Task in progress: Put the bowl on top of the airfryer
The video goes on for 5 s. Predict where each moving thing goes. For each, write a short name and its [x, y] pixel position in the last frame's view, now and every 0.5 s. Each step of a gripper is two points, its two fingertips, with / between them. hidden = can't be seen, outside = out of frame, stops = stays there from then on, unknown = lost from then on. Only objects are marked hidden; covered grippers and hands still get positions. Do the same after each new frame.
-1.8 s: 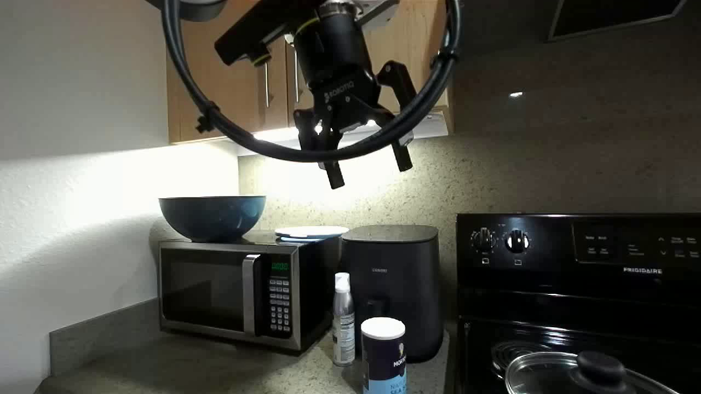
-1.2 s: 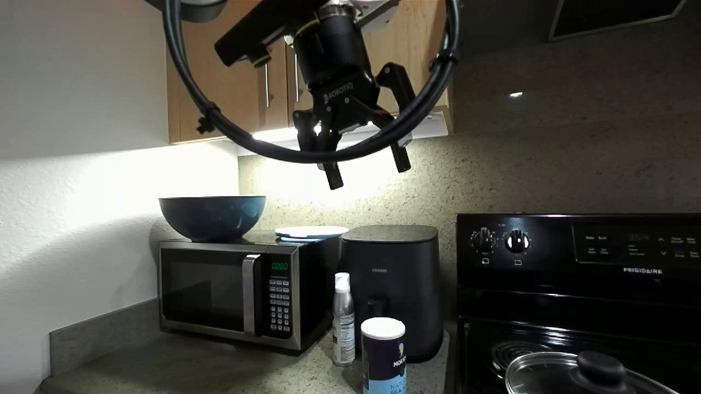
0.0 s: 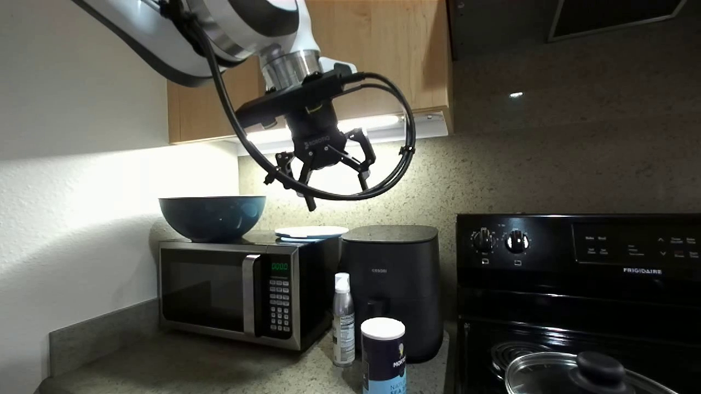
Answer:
gripper: [365, 196]/[316, 209] [314, 210]/[270, 225] [311, 211]/[269, 227] [285, 214]/[246, 230] [276, 212]/[240, 227] [263, 198]/[229, 214] [257, 166]/[225, 180] [252, 171]/[219, 181] [254, 195]/[222, 200] [258, 204]/[225, 207] [251, 210]/[233, 212]

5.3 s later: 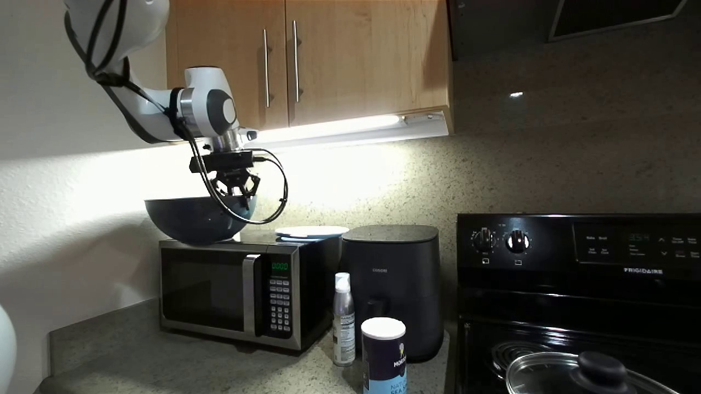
blue bowl: [200, 218] [201, 216] [203, 214] [209, 213] [255, 205] [273, 207] [306, 190] [322, 184] [325, 183] [350, 181] [357, 186]
gripper: [249, 209]/[239, 210] [252, 192]/[250, 193] [257, 187]/[255, 187] [261, 187]/[259, 188] [300, 182]/[299, 182] [312, 187]/[310, 187] [336, 173]/[335, 173] [354, 167]/[353, 167] [345, 172]/[344, 172] [376, 167]/[375, 166] [383, 178]/[382, 177]

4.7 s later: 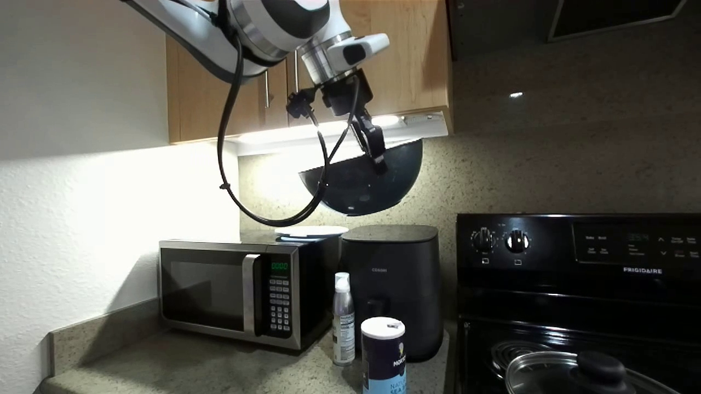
blue bowl: [364, 180] [353, 190] [355, 196] [358, 201] [365, 203] [372, 205] [377, 208] stops
gripper: [384, 173]/[383, 172] [377, 183]/[376, 182] [368, 196]/[367, 195] [375, 201]/[374, 200] [392, 200]/[391, 199] [390, 208]/[390, 207] [395, 206]/[394, 205] [396, 208]/[395, 207] [396, 208]/[395, 207] [399, 207]/[397, 204] [408, 196]/[399, 188]

